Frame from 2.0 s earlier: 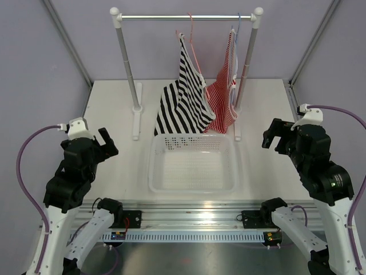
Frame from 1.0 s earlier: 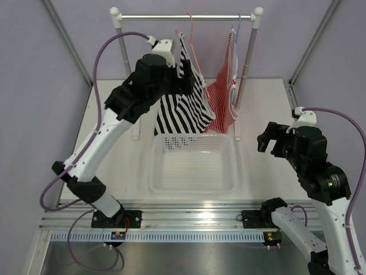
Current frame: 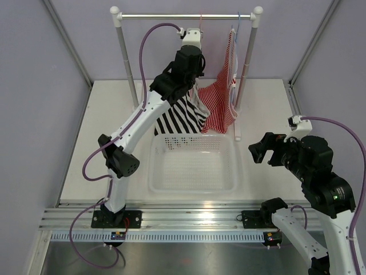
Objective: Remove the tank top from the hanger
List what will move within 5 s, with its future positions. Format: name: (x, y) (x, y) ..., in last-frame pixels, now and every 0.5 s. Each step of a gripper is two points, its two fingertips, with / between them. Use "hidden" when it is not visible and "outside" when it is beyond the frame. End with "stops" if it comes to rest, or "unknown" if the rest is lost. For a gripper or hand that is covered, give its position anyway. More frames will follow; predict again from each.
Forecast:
black and white striped tank top: (183, 102) (178, 99) (169, 93) (159, 96) (134, 108) (116, 133) (119, 147) (122, 158) (122, 158) (122, 156) (122, 149)
pink wire hanger: (196, 60) (193, 58) (172, 53) (145, 65) (112, 87) (77, 103) (93, 115) (105, 123) (106, 125) (104, 126) (99, 133)
robot's left gripper: (195, 62)/(196, 62) (190, 59)/(190, 59) (170, 47)/(170, 47) (147, 66)/(147, 66) (114, 91)/(114, 91) (70, 111)/(71, 111) (83, 130)/(83, 130) (101, 127)/(101, 127) (102, 129)/(102, 129) (100, 130)/(100, 130) (90, 139)/(90, 139)
robot's right gripper: (250, 146)/(271, 146) (249, 146)/(270, 145) (249, 146)/(270, 145) (246, 147)/(266, 145) (238, 141)/(256, 139) (208, 127)/(219, 123) (141, 121)/(151, 113) (117, 109)/(127, 99) (123, 104)/(129, 99) (130, 97)/(130, 97) (132, 84)/(132, 84)

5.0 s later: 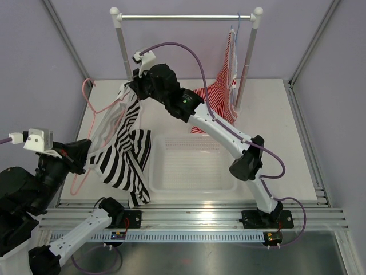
black and white striped tank top: (122, 149) (118, 153) (121, 151) (120, 147) (120, 145) (119, 147) (118, 150) (122, 150) (118, 148) (138, 152) (139, 159)
pink wire hanger: (99, 133) (93, 136) (100, 131) (99, 129) (98, 131) (97, 135) (97, 138) (97, 133) (69, 117) (107, 123) (113, 153)
robot's left gripper: (90, 139)/(90, 139) (79, 143)/(79, 143) (90, 138)/(90, 138) (79, 137)/(80, 137) (81, 139)/(82, 139) (81, 145)/(81, 145) (79, 146)/(79, 146) (87, 145)/(87, 145) (65, 149)/(65, 149) (77, 105)/(77, 105) (67, 121)/(67, 121)
robot's right gripper: (132, 84)/(132, 84) (128, 92)/(128, 92) (133, 93)/(133, 93) (130, 84)/(130, 84) (138, 80)/(138, 80) (138, 80)/(138, 80) (138, 89)/(138, 89) (141, 86)/(141, 86) (137, 88)/(137, 88) (126, 96)/(126, 96) (130, 118)/(130, 118)

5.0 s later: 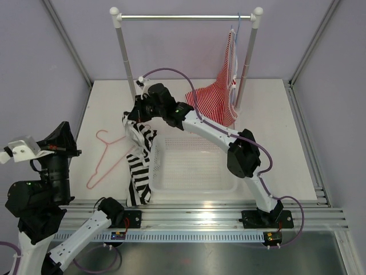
pink wire hanger: (113, 154) (112, 154) (112, 154) (112, 154) (112, 154) (112, 154) (114, 150) (113, 142) (104, 133) (94, 117) (119, 110)
robot's left gripper: (67, 121)/(67, 121) (75, 130)/(101, 121) (79, 140)/(100, 128) (85, 155)/(104, 144) (96, 161)/(111, 154) (97, 155)/(110, 149) (105, 151)/(108, 150) (103, 149)/(103, 149) (98, 137)/(98, 137) (85, 118)/(85, 118) (107, 104)/(107, 104)
robot's right gripper: (130, 118)/(130, 118) (141, 140)/(141, 140) (138, 148)/(144, 144) (144, 147)/(156, 131) (161, 164)/(169, 145) (161, 166)/(168, 147) (163, 167)/(169, 147) (163, 166)/(169, 147) (162, 165)/(169, 145) (165, 160)/(174, 141) (175, 138)/(191, 125)

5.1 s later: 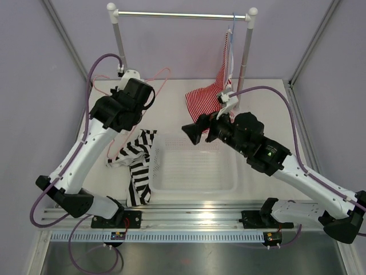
pink wire hanger: (129, 109) (155, 113) (166, 116) (176, 110) (166, 114) (153, 98) (144, 85) (161, 78) (149, 120) (154, 143) (151, 151)
robot's left gripper: (116, 108)/(116, 108) (138, 120)/(138, 120) (150, 126)/(156, 127) (157, 132)/(165, 143) (164, 144)/(164, 144) (142, 114)/(143, 114) (135, 92)/(135, 92) (157, 85)/(157, 85) (142, 132)/(142, 132) (151, 150)/(151, 150) (148, 151)/(152, 154)
robot's right gripper: (184, 126)/(201, 118) (169, 122)/(181, 117) (168, 116)/(168, 116) (184, 112)/(184, 112) (178, 123)/(178, 123) (190, 115)/(203, 105) (206, 117)/(223, 109) (212, 121)/(230, 113) (181, 119)/(194, 97) (164, 136)/(167, 109) (163, 132)/(163, 132)

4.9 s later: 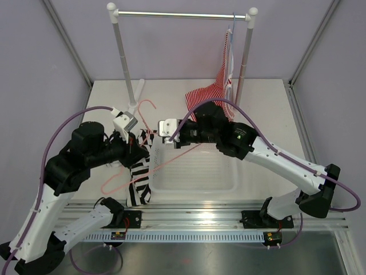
pink wire hanger: (151, 152) (152, 142) (152, 143) (155, 144) (159, 146) (149, 138) (127, 102) (143, 69) (156, 49) (162, 54) (161, 54)
robot's left gripper: (149, 152)/(150, 153) (142, 150)/(149, 158) (140, 151)/(145, 157) (133, 139)/(149, 156) (145, 153)/(145, 153) (138, 147)/(138, 147) (120, 114)/(120, 114) (143, 60)/(143, 60) (154, 53)/(154, 53) (145, 61)/(166, 63) (106, 104)/(131, 100)
robot's right gripper: (163, 133)/(163, 133) (168, 123)/(168, 123) (167, 124)/(167, 124) (169, 126)/(169, 126) (175, 129)/(175, 129) (172, 135)/(179, 110) (188, 123)/(206, 99) (223, 129)/(244, 113) (235, 136)/(255, 121) (230, 137)/(250, 123) (231, 135)/(252, 121)

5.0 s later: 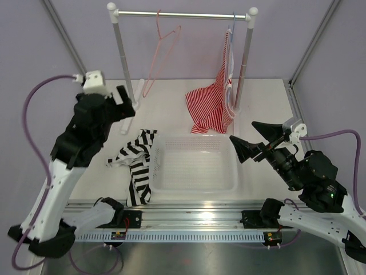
black and white striped tank top: (136, 165) (136, 165) (136, 165) (134, 163) (113, 151) (144, 143) (192, 155) (188, 168) stops
robot's left gripper: (106, 105)/(131, 100) (114, 156)/(133, 144) (128, 162)/(143, 149) (135, 160)/(135, 159) (102, 149)/(103, 149) (146, 123)/(146, 123) (192, 150)/(192, 150) (178, 155)/(197, 161) (111, 143)/(132, 134) (88, 157)/(111, 148) (88, 156)/(110, 147)
robot's right gripper: (231, 135)/(252, 121) (230, 137)/(251, 127) (232, 142)/(252, 131) (237, 143)/(256, 132) (241, 142)/(261, 131) (245, 137)/(266, 128) (255, 137)/(276, 129) (250, 135)/(272, 128) (245, 132)/(270, 132) (264, 140)/(289, 144) (277, 144)/(303, 148)

